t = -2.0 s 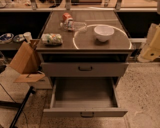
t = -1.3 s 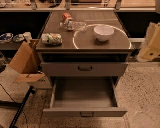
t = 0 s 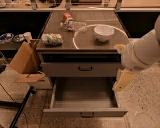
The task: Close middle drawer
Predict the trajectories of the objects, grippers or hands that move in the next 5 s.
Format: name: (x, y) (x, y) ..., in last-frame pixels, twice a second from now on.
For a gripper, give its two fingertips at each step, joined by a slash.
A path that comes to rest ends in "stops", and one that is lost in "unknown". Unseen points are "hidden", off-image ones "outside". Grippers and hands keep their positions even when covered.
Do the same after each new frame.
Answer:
robot gripper: (114, 89)/(115, 47) (108, 103)/(108, 67) (104, 113)/(104, 80) (101, 115)/(101, 94) (101, 108)/(100, 102) (100, 108)/(99, 103) (100, 107)/(98, 104) (101, 109)/(99, 107) (101, 111)/(100, 109) (102, 114)/(101, 112) (104, 118)/(102, 115)

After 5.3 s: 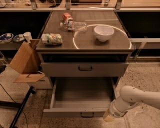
gray drawer with black handle: (85, 98) (85, 98) (85, 98) (85, 97) (85, 96) (85, 95) (84, 93) (84, 90) (84, 88) (84, 86) (84, 85)
robot gripper: (104, 120)/(103, 118) (103, 121)/(102, 118) (102, 121)/(101, 119) (103, 120)/(101, 118) (103, 119)/(102, 116) (104, 116)/(103, 114) (104, 113)/(102, 111) (104, 107)/(103, 105) (104, 104)/(103, 101) (104, 101)/(103, 99) (103, 98)/(102, 96)

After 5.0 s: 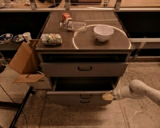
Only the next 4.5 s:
gray drawer with black handle: (84, 85) (84, 83) (84, 80) stops
robot gripper: (103, 98)/(102, 96) (102, 94)/(101, 92) (102, 92)/(101, 89) (101, 90)/(101, 87) (101, 89)/(100, 87) (101, 92)/(101, 89) (102, 93)/(101, 90) (102, 93)/(101, 90) (100, 93)/(102, 89) (98, 93)/(103, 88)

